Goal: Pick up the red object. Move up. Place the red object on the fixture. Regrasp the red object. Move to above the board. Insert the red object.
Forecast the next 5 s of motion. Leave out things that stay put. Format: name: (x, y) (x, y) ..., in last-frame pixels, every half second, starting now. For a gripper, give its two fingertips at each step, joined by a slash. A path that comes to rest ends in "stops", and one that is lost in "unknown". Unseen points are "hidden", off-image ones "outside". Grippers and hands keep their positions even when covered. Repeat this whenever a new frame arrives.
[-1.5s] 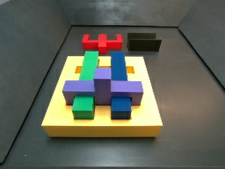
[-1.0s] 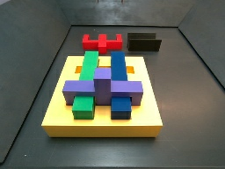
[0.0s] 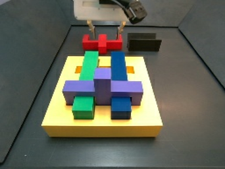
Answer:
red three-pronged block: (102, 43) (102, 43) (102, 43) (102, 43) (100, 42) (99, 42) (100, 40) (101, 29) (109, 26) (120, 24) (129, 23)
white two-finger gripper: (95, 39)/(117, 40) (92, 44)/(115, 44) (90, 48)/(113, 48) (91, 49)/(110, 50) (95, 49)/(105, 50) (94, 49)/(104, 50) (95, 47)/(105, 48) (96, 36)/(106, 36) (104, 31)/(115, 32) (114, 29)/(126, 30) (123, 27)/(135, 28)

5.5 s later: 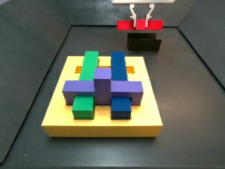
red three-pronged block: (140, 25) (145, 24) (149, 26) (149, 28) (149, 29) (147, 32) (145, 36) stops
white two-finger gripper: (135, 27)/(147, 27) (141, 22)/(153, 22) (146, 24)/(157, 24) (146, 24)/(158, 24) (146, 25)/(157, 25) (141, 27)/(158, 27) (135, 30)/(158, 30) (137, 24)/(162, 24) (139, 21)/(164, 21) (139, 22)/(163, 22) (139, 23)/(162, 23)

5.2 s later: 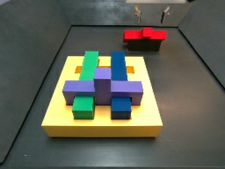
white two-finger gripper: (139, 24)/(162, 24) (138, 24)/(160, 24) (136, 24)/(159, 24) (134, 25)/(158, 24) (135, 28)/(158, 28) (136, 32)/(159, 33) (135, 33)/(157, 34) (136, 34)/(155, 34) (141, 33)/(153, 34) (141, 32)/(152, 32) (142, 30)/(153, 30)

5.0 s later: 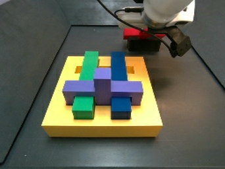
red three-pronged block: (145, 33) (148, 19) (151, 6) hidden hidden hidden hidden (109, 4) (102, 25) (100, 38) (102, 43)
white two-finger gripper: (142, 30)/(153, 30) outside outside outside outside outside outside outside (90, 26)/(109, 27) (90, 30)/(109, 31) (93, 35)/(111, 36)

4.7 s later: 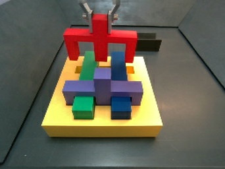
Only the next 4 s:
red three-pronged block: (101, 41) (103, 44) (106, 48) (106, 52) (104, 54) (105, 54) (106, 54) (106, 54) (106, 56)
white two-finger gripper: (91, 33)/(109, 34) (94, 37)/(112, 38) (97, 41)/(114, 42) (97, 45)/(114, 46) (96, 47)/(112, 48) (97, 47)/(113, 48) (98, 47)/(114, 48) (98, 47)/(114, 48) (98, 50)/(114, 50)

